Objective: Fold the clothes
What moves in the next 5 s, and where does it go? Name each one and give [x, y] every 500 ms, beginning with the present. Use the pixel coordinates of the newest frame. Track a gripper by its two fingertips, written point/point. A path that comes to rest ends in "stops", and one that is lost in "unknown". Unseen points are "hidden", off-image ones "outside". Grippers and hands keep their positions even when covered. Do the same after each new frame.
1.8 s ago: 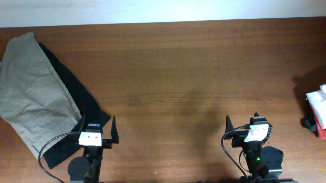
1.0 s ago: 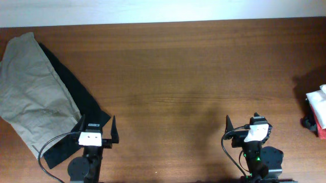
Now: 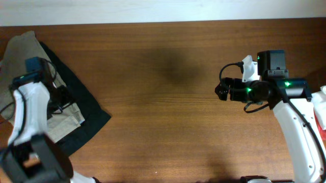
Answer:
khaki shorts: [35, 96] [35, 96] [34, 96] [33, 96] [30, 96] [64, 71] [260, 50] [234, 82] [208, 97] [182, 88] [171, 78]
robot's left gripper: [51, 115]/[73, 101] [72, 113]/[72, 113] [62, 117]/[80, 111] [67, 114]/[68, 114] [69, 120]/[69, 120] [60, 42]/[60, 42] [211, 13]/[212, 14] [117, 35]/[132, 40] [158, 75]/[171, 82] [114, 68]/[115, 69] [119, 69]/[120, 69]
robot's right gripper: [215, 90]/[238, 93] [215, 90]/[238, 93] [215, 91]/[238, 94] [216, 93]/[239, 96] [216, 92]/[240, 96] [216, 92]/[240, 95] [271, 86]/[289, 104] [263, 85]/[280, 100] [260, 84]/[277, 98] [243, 87]/[262, 96] [234, 51]/[234, 51]

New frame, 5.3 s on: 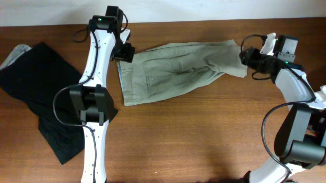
khaki shorts: [176, 70] [175, 69] [175, 66] [176, 64] [178, 70] [187, 63] [180, 52] [169, 64] [172, 63] [181, 60] [181, 80]
robot's left gripper: [113, 57]/[131, 61] [125, 64]/[125, 64] [129, 42]/[129, 42] [135, 56]/[135, 56] [122, 63]/[122, 63] [95, 56]/[95, 56] [109, 32]/[109, 32] [119, 47]/[119, 47] [119, 47]/[119, 47] [108, 54]/[108, 54] [106, 111]/[110, 112]
robot's right gripper: [239, 55]/[247, 59] [237, 60]/[246, 65] [239, 50]/[252, 54] [229, 51]/[241, 55] [234, 54]/[234, 54] [266, 54]/[266, 54] [256, 48]/[258, 48] [211, 60]/[219, 61] [210, 62]/[210, 62] [250, 49]/[250, 49] [254, 106]/[262, 109]

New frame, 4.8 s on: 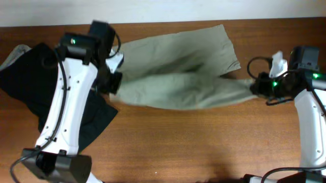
khaki shorts: [179, 71] [183, 89] [183, 89] [183, 89] [183, 89] [172, 92] [167, 92] [164, 91] [160, 91] [156, 91] [150, 91]
black garment: [55, 101] [53, 101] [42, 101] [39, 104] stops
robot's left gripper: [108, 90]/[109, 90] [106, 96]/[116, 98] [68, 131]/[68, 131] [62, 91]/[74, 86] [130, 98]/[135, 99] [113, 94]/[113, 94] [110, 93]/[110, 93] [105, 91]/[105, 91] [92, 87]/[92, 87] [92, 87]/[92, 87] [89, 85]/[89, 85]
robot's right gripper: [251, 88]/[252, 88] [257, 97]/[270, 102] [257, 95]/[264, 98] [246, 92]/[259, 98] [239, 94]/[249, 99] [241, 94]/[252, 100] [233, 87]/[244, 92] [234, 76]/[234, 76] [226, 92]/[228, 93] [207, 92]/[210, 92] [216, 81]/[224, 83]

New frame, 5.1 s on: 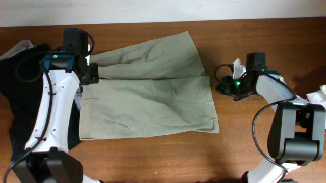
khaki shorts: [146, 90] [146, 90] [154, 97] [153, 96] [154, 96] [156, 97] [156, 97] [153, 95] [154, 98] [154, 99] [168, 103]
robot's left gripper: [84, 78]/[84, 78] [84, 77]/[84, 77] [79, 88]/[95, 87] [107, 132]/[117, 130] [112, 138]/[118, 137] [118, 141]/[123, 138] [114, 138]/[121, 134] [110, 133]/[118, 129] [107, 134]/[117, 130] [100, 128]/[112, 124] [107, 98]/[108, 97]
robot's right gripper: [216, 90]/[224, 92] [217, 128]/[217, 128] [238, 119]/[242, 120] [228, 114]/[234, 116] [230, 79]/[243, 82] [217, 71]/[217, 71] [234, 90]/[239, 95] [231, 106]/[231, 106] [244, 108]/[260, 116] [234, 119]/[234, 119] [252, 127]/[252, 127]

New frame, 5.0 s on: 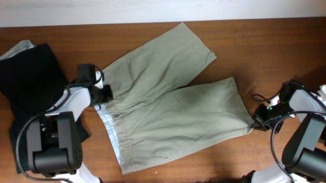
khaki shorts: [168, 103] [162, 90] [161, 90] [160, 90] [159, 93] [158, 96] [159, 98] [167, 101] [174, 103] stops
robot's left gripper: [107, 98]/[108, 97] [99, 91]/[105, 89] [105, 141]/[117, 133] [119, 148]/[119, 148] [115, 155]/[115, 155] [99, 133]/[99, 133] [78, 137]/[100, 124] [76, 127]/[99, 116] [86, 119]/[107, 112] [89, 121]/[110, 114] [91, 119]/[113, 113]
robot's right gripper: [252, 127]/[252, 127] [237, 112]/[237, 112] [238, 113]/[238, 113] [243, 110]/[243, 110] [278, 64]/[278, 64] [210, 36]/[210, 37] [222, 52]/[234, 59] [220, 85]/[220, 85] [225, 82]/[236, 86] [224, 59]/[225, 59] [234, 92]/[240, 97]

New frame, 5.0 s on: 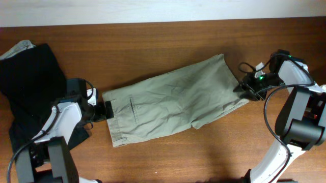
khaki shorts: [176, 102] [167, 99] [160, 96] [170, 97] [186, 99] [184, 100] [176, 102] [176, 99] [176, 97] [182, 98] [184, 95]
robot's left gripper: [91, 119]/[113, 113] [99, 98]/[99, 98] [90, 89]/[100, 86] [89, 105]/[105, 100] [111, 101]/[128, 99] [127, 111]/[136, 108] [97, 93]/[97, 93] [147, 74]/[147, 74] [189, 86]/[189, 86] [201, 87]/[201, 87] [162, 86]/[174, 90]
robot's right gripper: [234, 92]/[240, 97] [249, 110]/[249, 110] [176, 112]/[183, 114] [211, 112]/[212, 113] [201, 104]/[203, 105] [198, 108]/[200, 109] [209, 100]/[210, 101] [201, 105]/[203, 106] [197, 108]/[199, 109] [219, 99]/[224, 104] [205, 113]/[217, 117]

